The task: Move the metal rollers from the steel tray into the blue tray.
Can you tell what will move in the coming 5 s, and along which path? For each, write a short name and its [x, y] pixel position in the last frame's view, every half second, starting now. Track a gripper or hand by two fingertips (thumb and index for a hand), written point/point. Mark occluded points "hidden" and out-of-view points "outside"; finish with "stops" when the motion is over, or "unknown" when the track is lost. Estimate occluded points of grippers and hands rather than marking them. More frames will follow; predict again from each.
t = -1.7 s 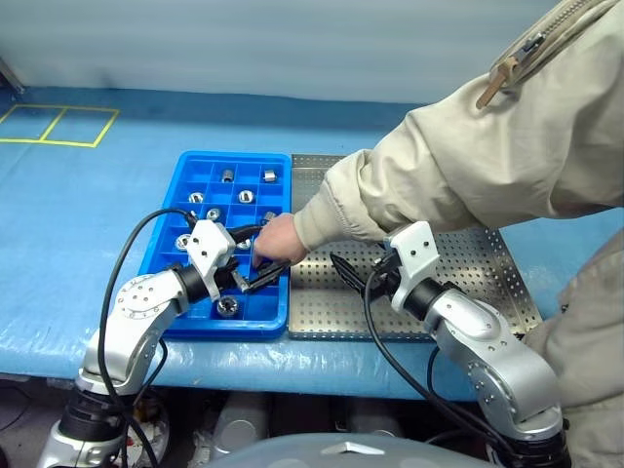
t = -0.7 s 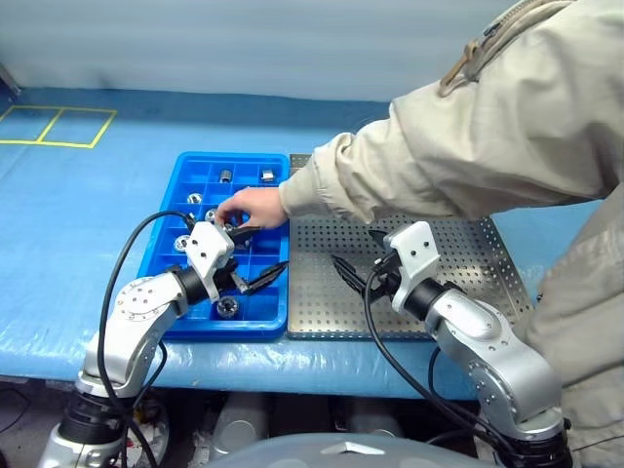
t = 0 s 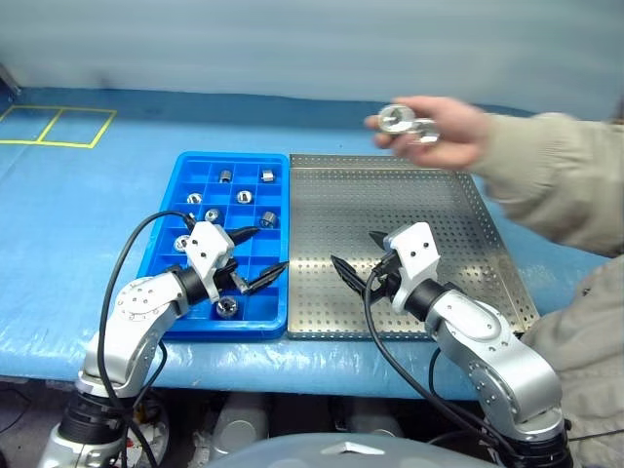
shiny metal roller: [396, 119] [513, 197] [473, 234] [389, 248] [354, 253] [354, 253] [354, 253] [353, 253] [348, 252] [340, 248] [337, 249]
shiny metal roller: [423, 132] hidden hidden hidden hidden [442, 281] [439, 283] [438, 287] hidden [416, 286] [418, 282]
left gripper: [289, 262]/[260, 229] [289, 262]/[260, 229] [289, 262]/[260, 229] [289, 262]/[262, 228] [290, 262]/[262, 227] [290, 262]/[262, 228] [289, 262]/[261, 228] [297, 256]/[270, 221] [329, 240]/[303, 205] [368, 254]/[343, 220] [353, 266]/[336, 237]
right gripper: [331, 255]/[369, 232] [329, 257]/[367, 234] [327, 259]/[365, 236] [327, 264]/[365, 240] [328, 265]/[365, 242] [328, 266]/[365, 243] [329, 266]/[366, 243] [334, 264]/[373, 242] [358, 260]/[402, 243] [380, 267]/[429, 256] [388, 282]/[439, 274]
human hand: [409, 151]/[368, 122] [505, 218]/[470, 196] [453, 239]/[446, 230] [396, 252]/[376, 227] [414, 247]/[399, 228] [431, 279]/[415, 256] [468, 309]/[451, 290] [533, 342]/[516, 331] outside outside outside

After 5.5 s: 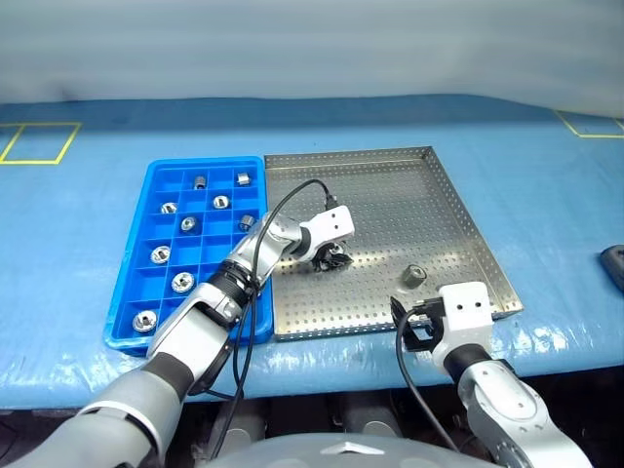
shiny metal roller: [335, 252] [302, 243] [260, 235] [229, 231] [235, 239] [241, 248] [235, 250] [229, 252] [229, 252] [229, 252] [245, 248]
shiny metal roller: [413, 276] [412, 273] [411, 272] [409, 270] [414, 272] [418, 274] [421, 275] [421, 277] [421, 276] [401, 254] [344, 229]
left gripper: [353, 260]/[339, 244] [320, 249]/[305, 234] [279, 237]/[262, 224] [248, 229]/[229, 217] [262, 223]/[233, 205] [277, 216]/[237, 192] [312, 238]/[279, 208] [350, 274]/[323, 239] [352, 284]/[325, 249] [330, 252]/[297, 224] [277, 249]/[243, 220]
right gripper: [391, 296]/[441, 288] [383, 293]/[430, 281] [373, 287]/[417, 272] [363, 283]/[405, 265] [368, 284]/[410, 269] [372, 286]/[415, 272] [389, 279]/[433, 270] [407, 275]/[450, 270] [409, 278]/[433, 273] [392, 257]/[411, 251] [336, 236]/[353, 224]

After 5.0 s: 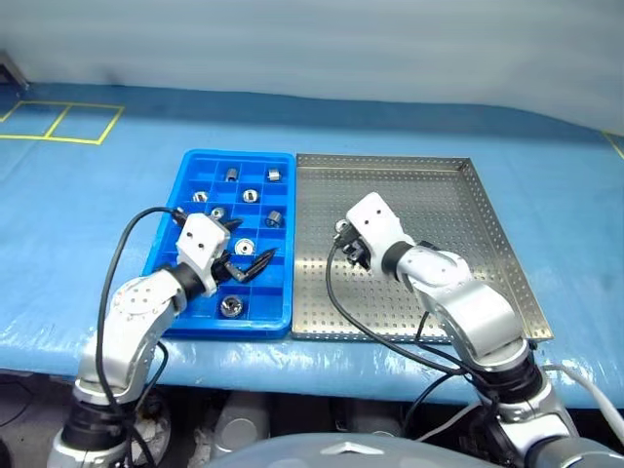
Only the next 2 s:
shiny metal roller: [245, 248] [256, 245] [261, 243] [264, 240] [250, 240]
shiny metal roller: [344, 229] [300, 241] [287, 255] [286, 264] [275, 272]
left gripper: [277, 249]/[243, 220] [259, 271]/[225, 244] [257, 277]/[223, 251] [262, 274]/[228, 246] [285, 256]/[255, 227]
right gripper: [336, 236]/[353, 224] [293, 249]/[309, 235] [280, 264]/[297, 248] [274, 281]/[302, 249] [324, 270]/[360, 243]

